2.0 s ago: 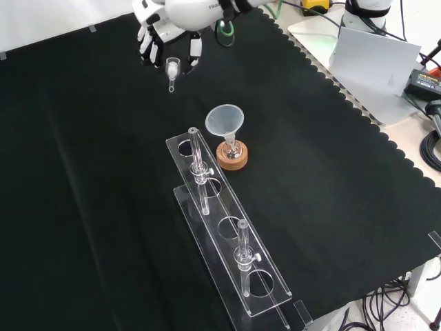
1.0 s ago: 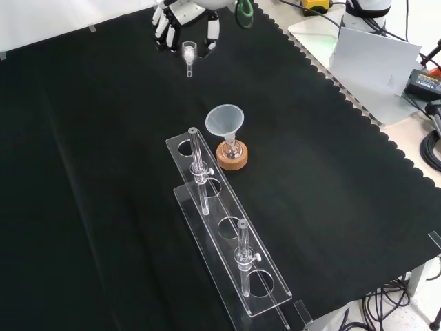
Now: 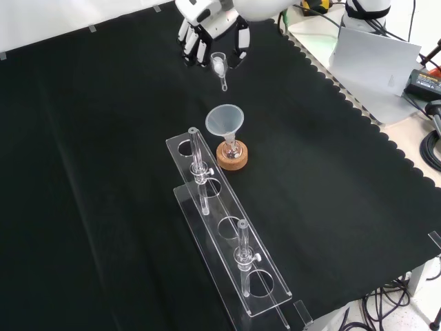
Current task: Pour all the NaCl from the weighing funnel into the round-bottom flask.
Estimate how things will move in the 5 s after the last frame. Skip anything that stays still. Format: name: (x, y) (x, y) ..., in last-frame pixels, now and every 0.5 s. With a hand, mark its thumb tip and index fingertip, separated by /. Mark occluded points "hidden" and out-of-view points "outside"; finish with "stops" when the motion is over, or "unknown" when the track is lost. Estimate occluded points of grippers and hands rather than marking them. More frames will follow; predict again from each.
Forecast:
glass weighing funnel: (220, 68) (219, 74) (214, 78) (212, 80) (213, 82) (214, 83) stops
white five-fingered robot hand: (233, 66)/(205, 66) (232, 71)/(203, 72) (227, 74)/(198, 76) (225, 77)/(197, 79) (226, 78)/(197, 81) (226, 79)/(198, 83) stops

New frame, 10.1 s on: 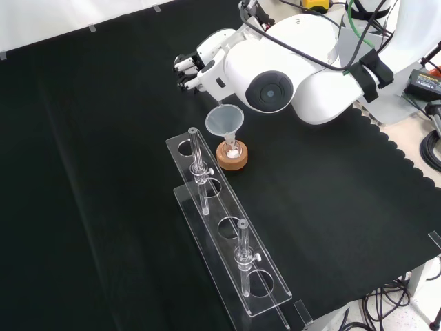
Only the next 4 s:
glass weighing funnel: (216, 84) (216, 84) (214, 84) (215, 84) (215, 83) (215, 82) (215, 80) (215, 75) (214, 70)
white five-fingered robot hand: (227, 73)/(198, 90) (227, 73)/(198, 90) (225, 72)/(197, 90) (226, 72)/(197, 89) (226, 72)/(198, 89) (227, 72)/(198, 86) (227, 70)/(198, 80) (227, 65)/(197, 73) (226, 63)/(195, 70)

